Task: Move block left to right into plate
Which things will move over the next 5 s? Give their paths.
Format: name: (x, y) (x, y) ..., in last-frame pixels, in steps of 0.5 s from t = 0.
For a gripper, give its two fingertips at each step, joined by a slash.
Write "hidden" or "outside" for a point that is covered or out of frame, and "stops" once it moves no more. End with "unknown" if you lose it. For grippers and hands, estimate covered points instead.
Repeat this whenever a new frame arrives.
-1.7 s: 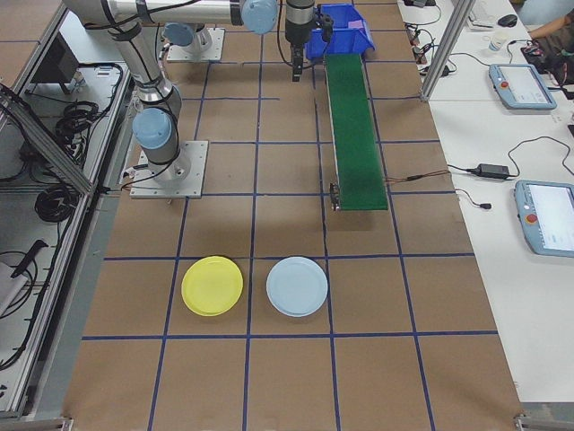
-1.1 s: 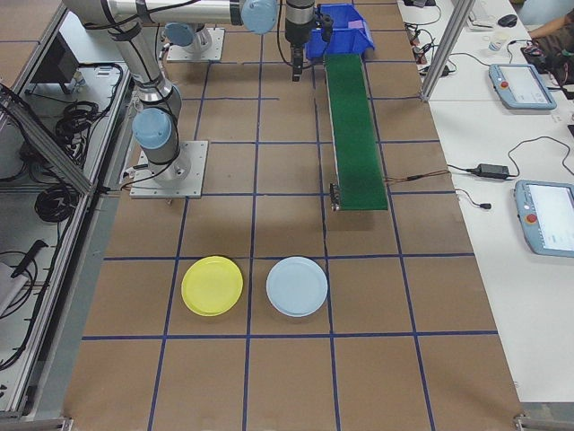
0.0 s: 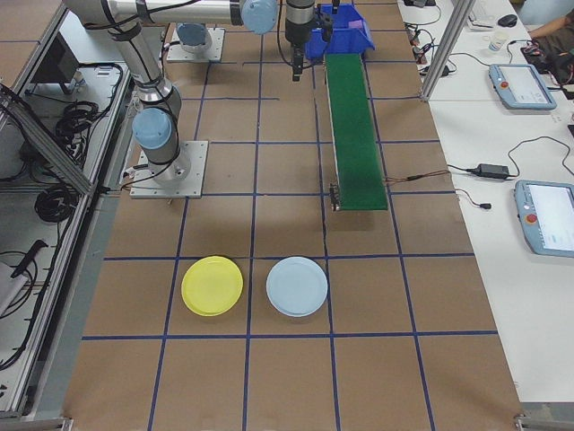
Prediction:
yellow block: hidden hidden hidden hidden (343, 10) (343, 28) (343, 49) (342, 59) (342, 65) (343, 71) (343, 75)
robot's left gripper: (335, 3)/(335, 14) (322, 27)/(323, 36) (322, 35)/(322, 40) (332, 22)/(333, 27) (342, 10)/(342, 15) (345, 38)/(344, 45) (343, 45)/(342, 58) (344, 43)/(343, 56) (348, 23)/(348, 35) (354, 3)/(355, 15) (358, 4)/(359, 16)
robot's right gripper: (295, 62)/(296, 81) (295, 62)/(296, 81) (295, 62)/(296, 81) (295, 62)/(296, 81) (295, 62)/(296, 81) (295, 62)/(296, 81) (295, 63)/(297, 81) (296, 63)/(298, 81) (305, 64)/(309, 83) (313, 82)/(320, 102) (325, 105)/(337, 125)

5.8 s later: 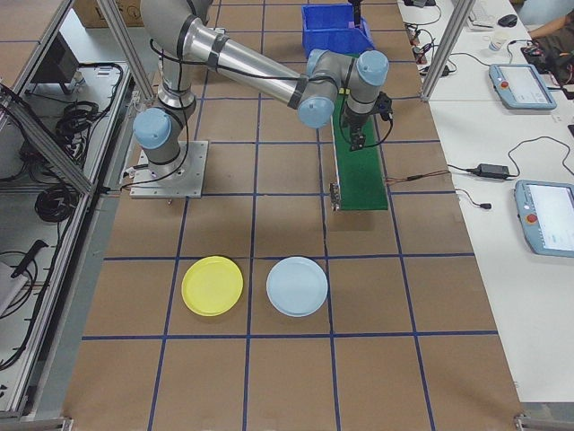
purple block: (355, 30) (355, 30) (355, 30) (354, 28) (350, 26) (347, 24) (345, 29) (344, 41) (344, 54) (344, 63) (345, 68)
robot's left gripper: (358, 19)/(359, 30) (360, 22)/(360, 33) (359, 28)/(359, 36) (359, 27)/(359, 35) (355, 11)/(357, 19) (348, 7)/(350, 15) (347, 37)/(347, 45) (347, 47)/(346, 59) (348, 45)/(347, 57) (347, 26)/(348, 36) (330, 1)/(331, 12)
robot's right gripper: (346, 128)/(352, 150) (358, 126)/(356, 149) (367, 124)/(363, 148) (367, 134)/(363, 159) (357, 134)/(352, 158) stops

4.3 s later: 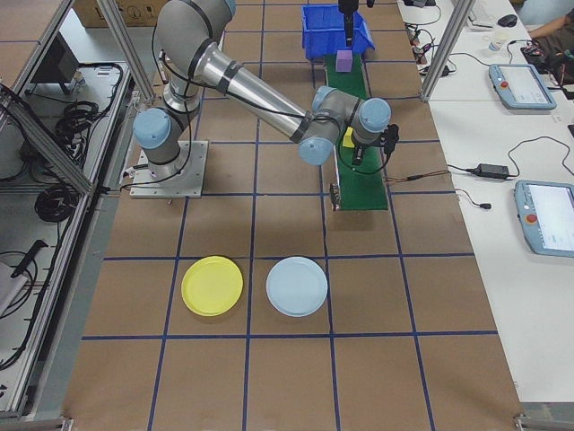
yellow block: (352, 137) (352, 144) (353, 151) (355, 158) (355, 165) (346, 177) (327, 195) (269, 238) (225, 271) (221, 273) (217, 275)
purple block: (343, 61) (344, 66) (345, 70) (346, 76) (347, 81) (348, 87) (349, 92) (350, 98) (351, 104) (352, 110) (352, 116)
robot's left gripper: (349, 36)/(350, 47) (339, 11)/(340, 21) outside/(319, 8) outside/(307, 1) outside stops
robot's right gripper: (361, 134)/(356, 159) (358, 135)/(354, 159) (359, 136)/(354, 160) (363, 139)/(358, 164) (355, 159)/(354, 166) (355, 163)/(354, 168) (322, 198)/(323, 205) (254, 246)/(254, 253) (218, 262)/(216, 280) (218, 263)/(214, 292) (230, 257)/(226, 286)

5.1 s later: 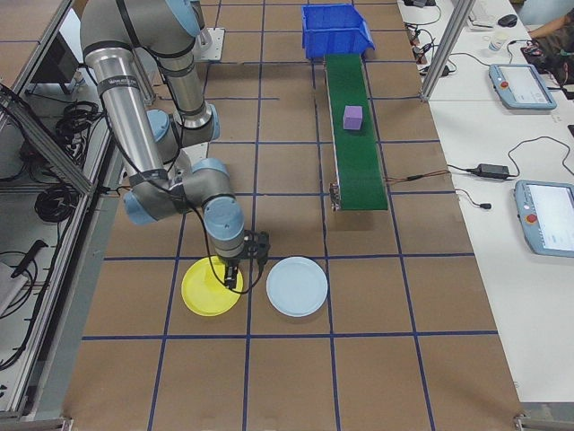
purple block: (352, 118) (354, 124) (355, 131) (356, 138) (356, 145) (357, 151) (358, 157) (353, 169) (341, 194) (322, 228) (301, 265)
robot's right gripper: (240, 251)/(238, 280) (322, 209)/(326, 236) (357, 160)/(356, 185) (366, 129)/(359, 153) (368, 130)/(360, 154) (366, 134)/(358, 158) (355, 155)/(353, 164) (355, 156)/(353, 164) (343, 180)/(344, 190) (305, 240)/(307, 250) (291, 260)/(296, 285)

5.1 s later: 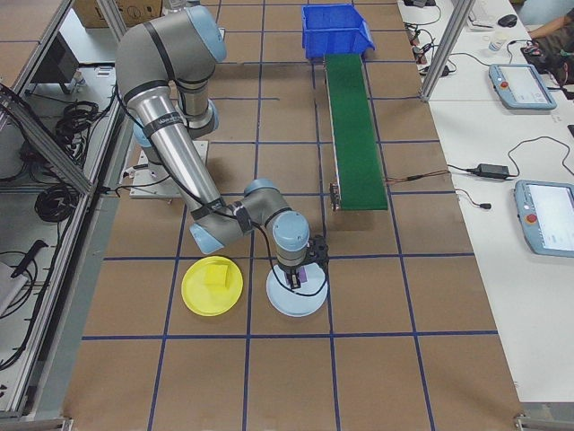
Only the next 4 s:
robot's right gripper: (289, 260)/(294, 287) (288, 260)/(292, 288) (303, 198)/(308, 224) (303, 114)/(306, 135) (287, 54)/(292, 71) (297, 52)/(300, 71) (300, 55)/(302, 73) (297, 53)/(300, 71) (296, 52)/(298, 71)

